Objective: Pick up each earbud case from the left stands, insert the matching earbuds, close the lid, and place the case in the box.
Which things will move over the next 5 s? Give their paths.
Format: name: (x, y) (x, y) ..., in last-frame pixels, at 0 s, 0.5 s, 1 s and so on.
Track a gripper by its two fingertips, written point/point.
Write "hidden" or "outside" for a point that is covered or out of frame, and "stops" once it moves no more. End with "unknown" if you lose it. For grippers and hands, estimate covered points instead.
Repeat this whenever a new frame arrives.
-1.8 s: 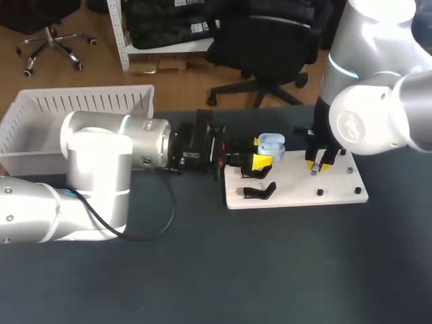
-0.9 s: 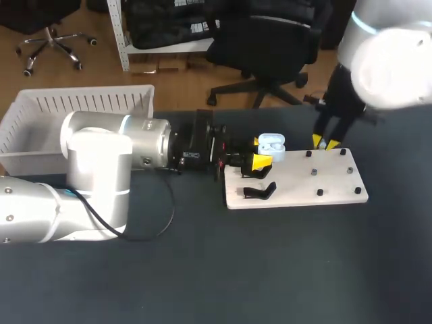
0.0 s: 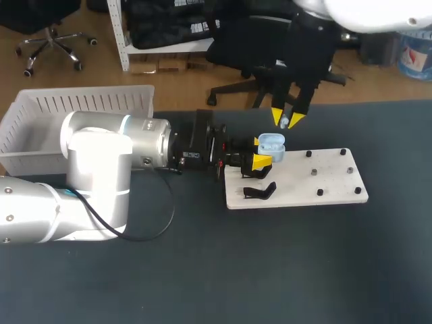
light blue earbud: (284, 122) (280, 120) (254, 119) (254, 129) (261, 132) (267, 138) (267, 140) stops
robot's right gripper: (283, 124)/(291, 126) (278, 122)/(286, 124) (253, 122)/(261, 122) (252, 132)/(260, 131) (258, 136)/(265, 134) (263, 141)/(270, 139) (264, 144)/(271, 142) (265, 144)/(272, 142) (265, 145)/(272, 143) (265, 142)/(272, 140) (268, 143)/(274, 140)

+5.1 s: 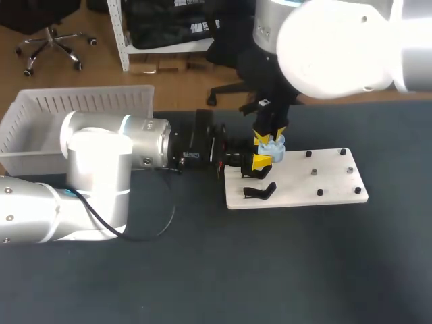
robot's right gripper: (268, 143)/(274, 140) (265, 144)/(271, 140) (266, 144)/(272, 141) (265, 145)/(271, 141) (265, 143)/(271, 140) (266, 144)/(272, 141) (265, 146)/(271, 143) (265, 146)/(271, 143) (265, 147)/(271, 144) (265, 148)/(271, 144) (259, 148)/(273, 140)

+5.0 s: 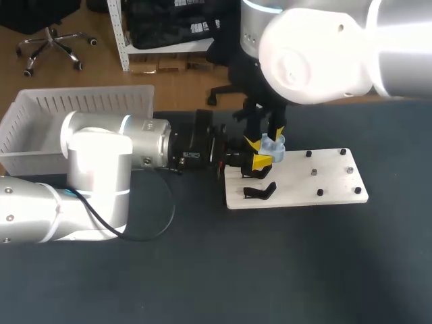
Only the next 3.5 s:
light blue earbud case: (271, 148) (271, 148) (271, 148) (271, 148) (271, 148) (264, 148) (229, 132) (201, 119)
robot's left gripper: (271, 150)/(271, 158) (271, 150)/(271, 158) (271, 150)/(271, 158) (271, 150)/(271, 158) (271, 150)/(271, 158) (271, 150)/(271, 158) (258, 141)/(258, 149) (180, 111)/(183, 118)
robot's right gripper: (259, 148)/(273, 140) (276, 128)/(313, 118) (284, 122)/(328, 125) (281, 136)/(325, 137) (278, 145)/(323, 144) (281, 144)/(326, 146) (310, 119)/(355, 129) (318, 120)/(364, 133)

